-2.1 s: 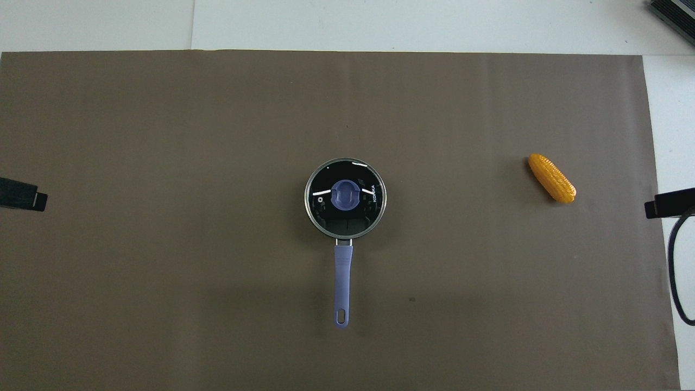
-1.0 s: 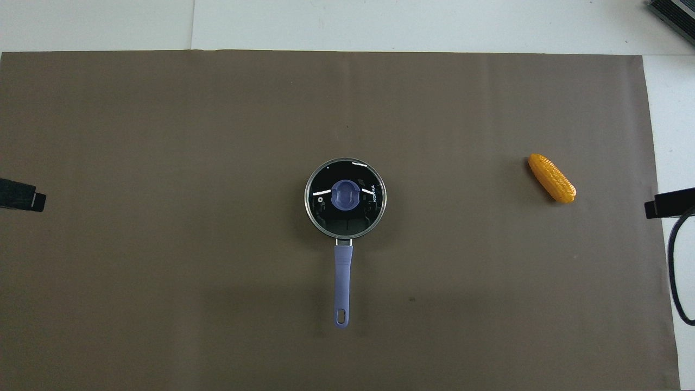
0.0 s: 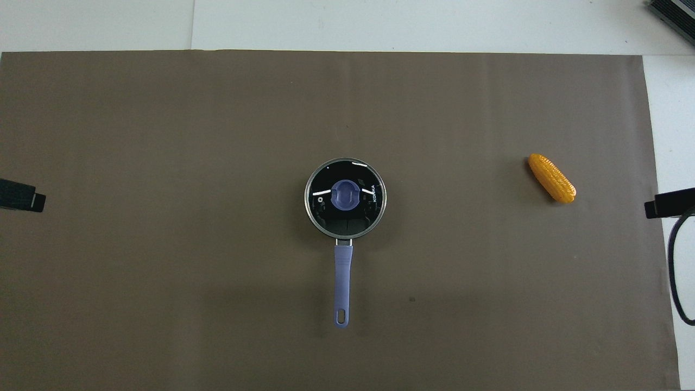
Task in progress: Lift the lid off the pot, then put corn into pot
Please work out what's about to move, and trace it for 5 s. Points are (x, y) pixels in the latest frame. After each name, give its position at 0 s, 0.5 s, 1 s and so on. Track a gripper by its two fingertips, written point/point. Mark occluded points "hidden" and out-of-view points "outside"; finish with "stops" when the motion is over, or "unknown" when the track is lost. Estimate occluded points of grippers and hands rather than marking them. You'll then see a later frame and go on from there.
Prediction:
robot's left gripper: (33, 203)/outside (36, 203)/outside (82, 198)/(15, 186) (183, 198)/(124, 182) (274, 194)/(219, 187) (332, 192)/(284, 191) (358, 193)/(314, 195) (362, 196)/(319, 197) (354, 196)/(327, 196) stops

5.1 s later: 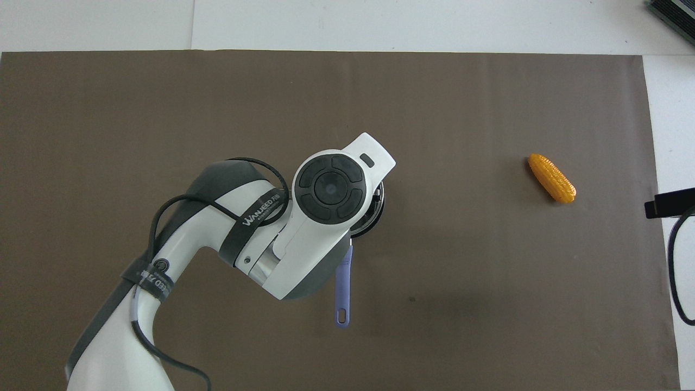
glass lid with blue knob: (342, 191) (282, 180) (189, 162) (156, 179) (142, 188) stops
yellow corn cob: (552, 178) (552, 178) (552, 178) (552, 178) (552, 178) (552, 178) (552, 178) (552, 178) (552, 178) (554, 175) (560, 164)
robot's left gripper: (353, 191)/(324, 191) (287, 175)/(255, 174) (191, 160)/(160, 156) (158, 178)/(130, 175) (138, 187)/(113, 183) (134, 189)/(110, 184) (142, 190)/(104, 182) (121, 171)/(75, 161) (93, 164)/(33, 151) (59, 186)/outside (47, 186)/outside
robot's right gripper: outside/(652, 210) outside/(652, 210) outside/(649, 210) outside/(644, 209) (615, 168)/(572, 186) (576, 158)/(547, 185) (580, 171)/(554, 196) (570, 172)/(545, 197) (563, 166)/(539, 191) (556, 169)/(545, 179) (563, 159)/(549, 166)

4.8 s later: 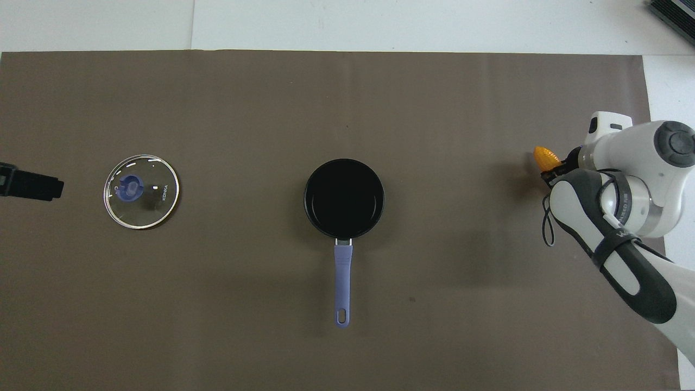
yellow corn cob: (556, 171) (565, 157) (543, 161) (446, 181) (378, 186) (354, 194) (345, 198) (344, 200) stops
robot's left gripper: (52, 187)/outside (42, 187)/outside (43, 184)/outside (36, 189)/outside (34, 196)/outside stops
robot's right gripper: (558, 166)/(546, 175) (569, 154)/(553, 160) (551, 158)/(533, 160) (457, 181)/(438, 177) (384, 190)/(366, 185) (354, 195)/(337, 196) (354, 195)/(337, 197) (351, 196)/(334, 199) (351, 200)/(335, 202) (352, 202)/(336, 204) (359, 202)/(323, 208)

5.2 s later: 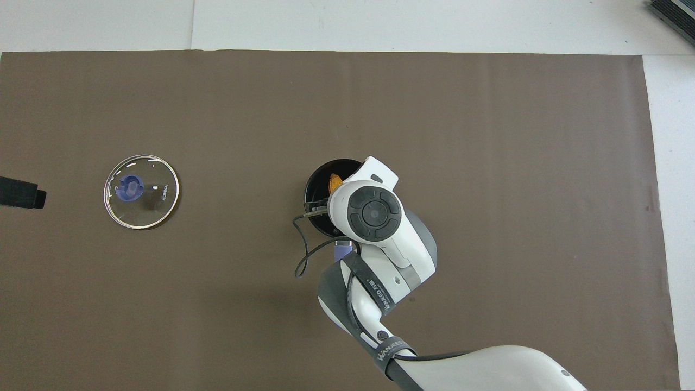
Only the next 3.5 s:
robot's right gripper: (361, 200)/(322, 206) (394, 182)/(350, 185) (478, 188)/(427, 185) (570, 217)/(515, 220) (636, 218)/(580, 217) (680, 194)/(615, 194) (687, 197)/(621, 197) outside/(632, 216)

